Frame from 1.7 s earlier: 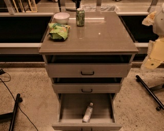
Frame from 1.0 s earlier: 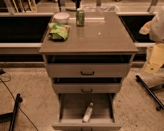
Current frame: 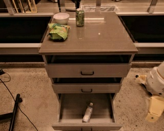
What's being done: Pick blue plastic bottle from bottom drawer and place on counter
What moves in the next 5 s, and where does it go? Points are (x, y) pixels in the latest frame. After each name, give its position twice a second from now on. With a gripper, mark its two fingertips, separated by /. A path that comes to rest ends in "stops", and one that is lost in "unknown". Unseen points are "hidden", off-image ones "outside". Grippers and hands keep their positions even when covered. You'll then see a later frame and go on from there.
robot gripper: (149, 121)/(136, 80) (136, 114)/(127, 78) (113, 112)/(111, 84) (102, 114)/(103, 91) (96, 115)/(99, 95) (94, 116)/(98, 100) (91, 120)/(95, 113) (91, 117)/(94, 113) (90, 112)/(93, 113) (90, 105)/(93, 110) (88, 104)/(91, 110)

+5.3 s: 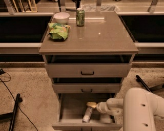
robot gripper: (87, 104)/(91, 111) (83, 104)/(90, 111) (83, 105)/(90, 112) (84, 106)/(90, 113) (85, 107)/(89, 112) (86, 108)/(89, 111) stops

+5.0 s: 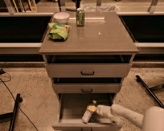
clear plastic bottle: (89, 112) (88, 112) (88, 111) (89, 110) (91, 106) (99, 98) (110, 89) (110, 88) (113, 83) (122, 63) (123, 51)
robot gripper: (87, 108)/(89, 109) (86, 108)/(89, 108) (85, 109)/(89, 106) (86, 109)/(90, 104) (87, 109)/(94, 100) (95, 102)/(102, 91) (105, 94)/(113, 82) (106, 93)/(113, 80) (108, 88)/(115, 74) (117, 69)/(124, 53) (116, 56)/(122, 41)

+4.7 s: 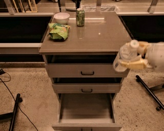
clear plastic bottle: (126, 56) (121, 49) (113, 45) (110, 44) (106, 39) (101, 33) (100, 30) (99, 28) (100, 28) stops
robot gripper: (120, 63)/(127, 46) (114, 53)/(119, 39) (106, 48)/(111, 37) (103, 47)/(108, 35) (99, 42)/(104, 31) (95, 35)/(99, 25) (94, 31)/(98, 22) (93, 28)/(98, 20) (94, 27)/(98, 20) (93, 30)/(100, 17) (92, 31)/(100, 15)

